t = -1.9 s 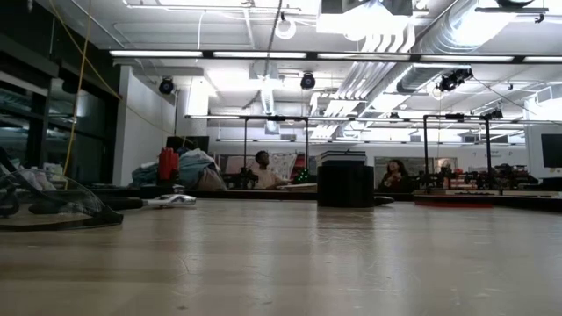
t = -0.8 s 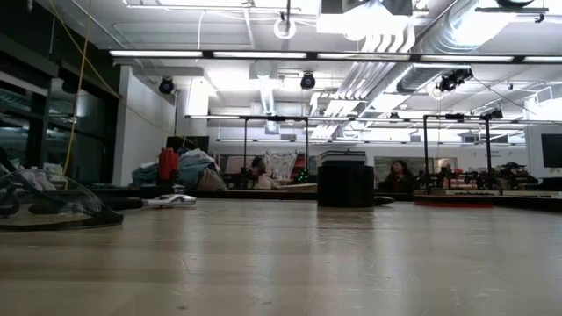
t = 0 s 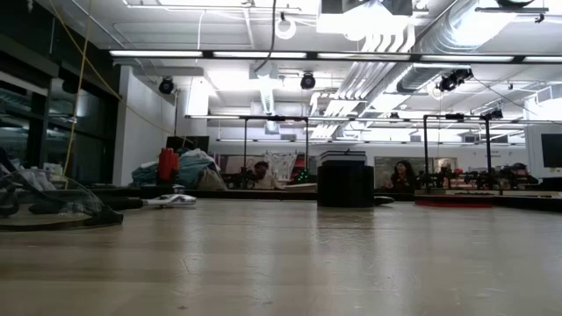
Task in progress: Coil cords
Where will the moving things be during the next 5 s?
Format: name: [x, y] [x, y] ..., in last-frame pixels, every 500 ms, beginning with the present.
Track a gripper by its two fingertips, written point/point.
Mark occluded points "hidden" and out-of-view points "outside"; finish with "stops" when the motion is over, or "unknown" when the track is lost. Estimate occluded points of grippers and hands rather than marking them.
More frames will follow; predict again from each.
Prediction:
white cord: [271, 39] [266, 44] [261, 45] [254, 39] [247, 33] [239, 35] [197, 20] [192, 14] [225, 23] [129, 52] [121, 78]
robot's right gripper: outside outside outside outside outside outside outside outside outside outside outside/[301, 8]

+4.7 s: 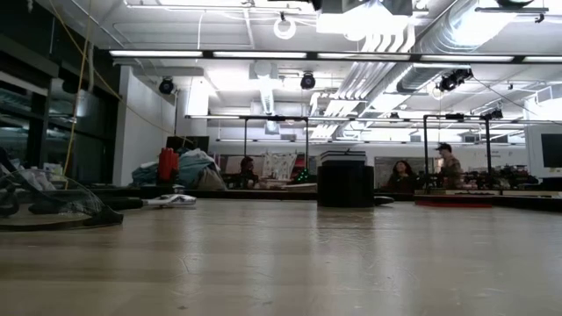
white cord: [90, 63] [142, 88] [193, 112] [198, 109] [198, 109] [231, 109] [255, 102] [246, 107] [245, 108] [266, 134] [300, 165]
robot's left gripper: outside outside [239, 5]/[239, 5] outside outside [278, 1]/[278, 1] outside outside outside outside [265, 5]/outside
robot's right gripper: outside [311, 10]/[316, 20] [327, 24]/[332, 32] [331, 28]/[336, 35] [337, 22]/[342, 30] [359, 25]/[361, 36] outside/[349, 8] outside/[330, 12] [317, 1]/[317, 15] [316, 12]/[316, 13] outside

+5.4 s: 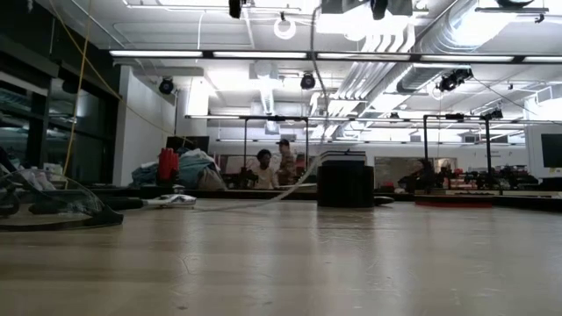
white cord: [311, 145] [301, 142] [297, 140] [298, 138] [299, 134] [297, 132] [402, 50] [374, 77] [224, 110] [285, 142] [299, 114]

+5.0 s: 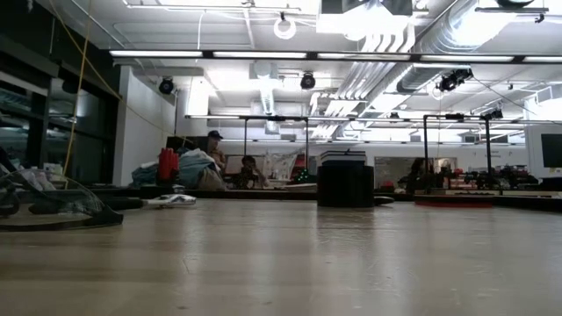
white cord: [299, 114] [329, 114] [284, 133] [438, 158] [411, 162] [345, 167] [315, 161] [302, 157] stops

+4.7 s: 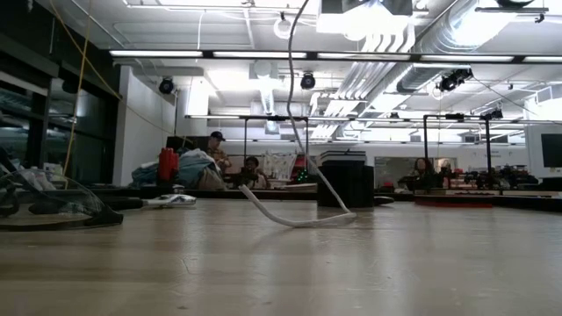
white cord: [305, 155] [305, 155] [305, 155] [305, 155] [307, 153] [313, 141] [324, 139] [317, 137] [295, 128] [305, 123] [307, 119]

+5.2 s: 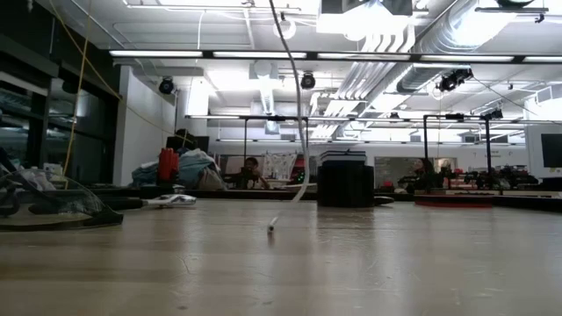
white cord: [297, 119] [303, 123] [282, 118] [280, 123] [280, 129] [283, 131] [281, 130] [290, 129] [280, 126] [269, 124] [287, 121]

